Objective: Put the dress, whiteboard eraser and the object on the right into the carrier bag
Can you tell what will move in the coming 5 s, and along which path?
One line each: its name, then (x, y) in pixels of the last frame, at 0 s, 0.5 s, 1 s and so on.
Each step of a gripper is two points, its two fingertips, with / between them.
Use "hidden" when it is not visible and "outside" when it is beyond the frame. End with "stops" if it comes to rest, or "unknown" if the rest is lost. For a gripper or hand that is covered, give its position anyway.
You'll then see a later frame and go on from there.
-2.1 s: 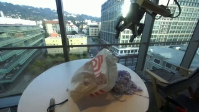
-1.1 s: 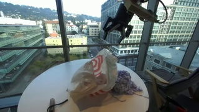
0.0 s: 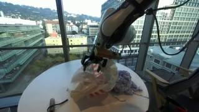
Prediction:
white plastic carrier bag with red logo: (94, 79) (94, 81) (94, 79) (93, 80) (93, 81) (90, 82) (89, 83) stops
gripper: (97, 71)/(85, 71) (89, 76)/(82, 76) (84, 70)/(83, 70) (76, 67)/(75, 68) (68, 64)/(67, 65) (56, 61)/(56, 61) (64, 62)/(59, 69) (80, 50)/(67, 60) (98, 33)/(85, 39) (124, 41)/(112, 44) (131, 61)/(119, 62)

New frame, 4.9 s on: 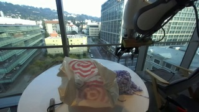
purple checkered dress: (126, 84) (126, 84) (126, 84) (126, 84) (125, 85) (126, 80) (127, 67) (121, 56) (111, 47) (100, 42) (88, 42)
gripper: (131, 58)/(119, 60) (131, 74)/(120, 74) (131, 74)/(121, 77) (128, 78)/(121, 80) (125, 80)/(123, 80) (129, 71)/(128, 72) (130, 50)/(128, 51) (126, 44)/(125, 45) (119, 35)/(117, 36) (101, 5)/(99, 6) outside

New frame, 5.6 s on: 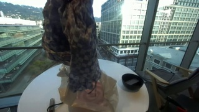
white plastic carrier bag with red logo: (88, 86) (89, 87) (90, 88) (90, 88) (92, 87) (93, 86) (92, 86) (92, 85) (92, 85) (93, 85) (94, 85)
purple checkered dress: (74, 42) (84, 69) (96, 87) (93, 93) (96, 94) (97, 93) (96, 92) (94, 91) (94, 89) (95, 88) (95, 86)
gripper: (76, 8)/(73, 7) (86, 42)/(84, 41) (98, 67)/(97, 67) (94, 75)/(92, 76) (98, 69)/(97, 70) (92, 67)/(91, 68) (92, 62)/(91, 63) (94, 69)/(91, 71) (92, 67)/(84, 72) (94, 73)/(82, 75) (106, 74)/(95, 76)

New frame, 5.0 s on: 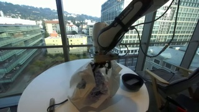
small grey object with black strap: (54, 105) (54, 105) (54, 105) (54, 105) (54, 105) (54, 105) (54, 105) (54, 105) (53, 102) (50, 97) (48, 88)
gripper: (106, 74)/(95, 76) (107, 71)/(93, 74) (94, 70)/(76, 70) (82, 82)/(64, 90) (79, 86)/(63, 92) (68, 92)/(52, 96) (60, 97)/(43, 101) (62, 99)/(47, 102) (61, 102)/(52, 104) (56, 99)/(51, 100) (50, 87)/(45, 87)

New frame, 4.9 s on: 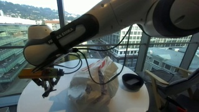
purple checkered dress: (96, 86) (96, 86) (96, 86) (96, 86) (96, 87) (97, 88) (97, 88) (96, 87) (95, 87) (95, 88) (94, 83)
small grey object with black strap: (48, 92) (53, 65) (69, 51) (98, 59) (103, 72) (102, 75) (103, 76) (101, 77) hidden hidden hidden
gripper: (53, 89)/(47, 90) (46, 62)/(40, 62) (76, 47)/(71, 47) (103, 61)/(99, 62) (103, 71)/(99, 72) (106, 75)/(102, 75) (108, 75)/(104, 76) (97, 75)/(93, 75) (91, 68)/(88, 68) (95, 71)/(89, 72) (93, 73)/(79, 74)

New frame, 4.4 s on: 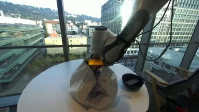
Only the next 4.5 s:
purple checkered dress: (96, 89) (94, 83) (95, 84) (96, 86) (97, 87) stops
gripper: (96, 71)/(91, 71) (95, 74)/(82, 75) (105, 67)/(91, 71) (123, 51)/(111, 58) (132, 54)/(119, 57) (139, 68)/(127, 67) (139, 77)/(127, 73) (136, 82)/(126, 77) (140, 84)/(129, 79) (139, 84)/(128, 80)

